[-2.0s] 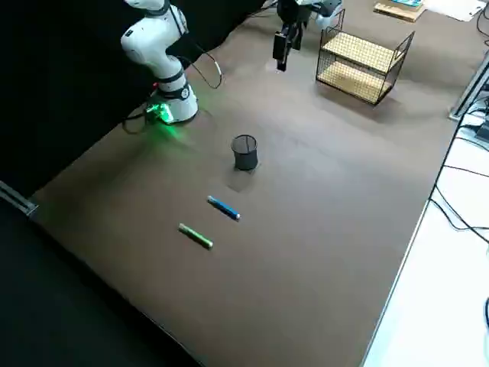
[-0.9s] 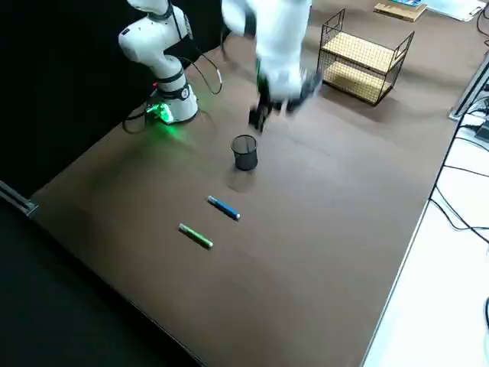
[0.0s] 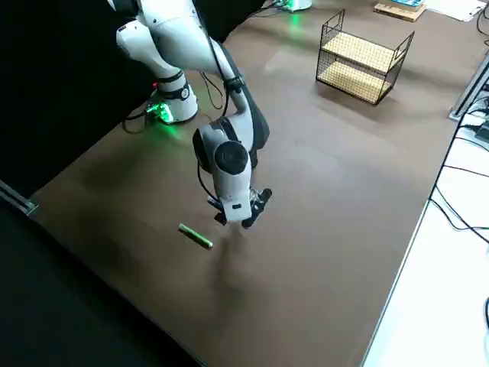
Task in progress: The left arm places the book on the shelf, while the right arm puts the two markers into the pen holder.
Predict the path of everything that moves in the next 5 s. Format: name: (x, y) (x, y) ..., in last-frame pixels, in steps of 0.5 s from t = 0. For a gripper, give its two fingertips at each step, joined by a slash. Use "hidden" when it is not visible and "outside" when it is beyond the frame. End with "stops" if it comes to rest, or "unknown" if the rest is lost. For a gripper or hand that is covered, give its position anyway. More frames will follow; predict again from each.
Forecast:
blue marker: (223, 208) (223, 208) (227, 197) (237, 169) (244, 148) hidden hidden (258, 139) hidden hidden (248, 149)
book with blue cover: (406, 1) (406, 1) (406, 1) (406, 1) (406, 1) hidden hidden (393, 3) (386, 15) (379, 27) (373, 34)
left gripper: (219, 215)/(229, 201) (221, 213)/(227, 204) (226, 201)/(231, 195) (238, 173)/(242, 167) (253, 139)/(256, 134) (271, 105)/(274, 101) (262, 123)/(266, 123) (253, 138)/(261, 141) (246, 139)/(261, 145) (238, 142)/(259, 149) (215, 166)/(235, 174)

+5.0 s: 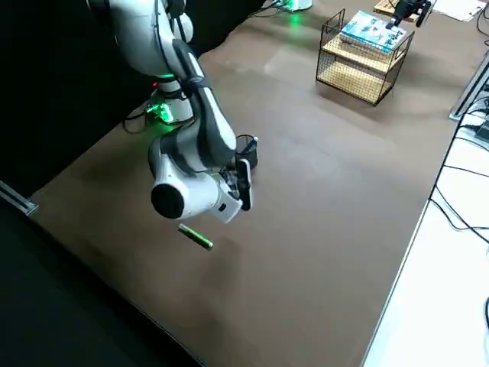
green marker: (196, 236) (196, 236) (196, 236) (196, 236) (199, 231) (227, 190) (255, 149) (275, 119) (265, 130) (256, 139) (251, 144)
left gripper: (215, 166)/(235, 174) (207, 193)/(223, 195) (198, 221)/(211, 215) (192, 242)/(200, 231) (198, 234)/(202, 229) (225, 191)/(230, 189) (252, 149)/(258, 150) (272, 117)/(278, 121) (262, 128)/(268, 131) (252, 137)/(260, 141) (245, 140)/(258, 146)
right gripper: (388, 28)/(390, 34) (391, 31)/(392, 37) (394, 34)/(395, 39) (398, 32)/(400, 34) (410, 9)/(413, 8) outside outside outside outside outside outside

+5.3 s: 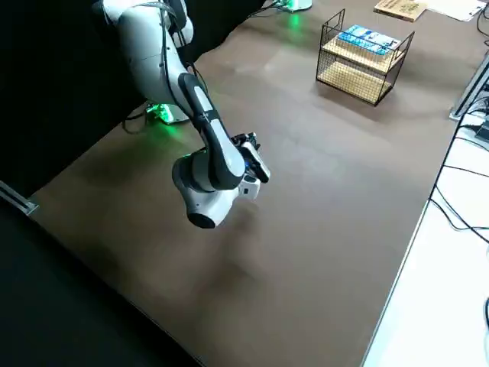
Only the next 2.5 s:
left gripper: (241, 142)/(258, 149) (255, 136)/(271, 132) (270, 129)/(284, 115) (278, 104)/(292, 86) (282, 67)/(296, 48) (283, 47)/(298, 28)

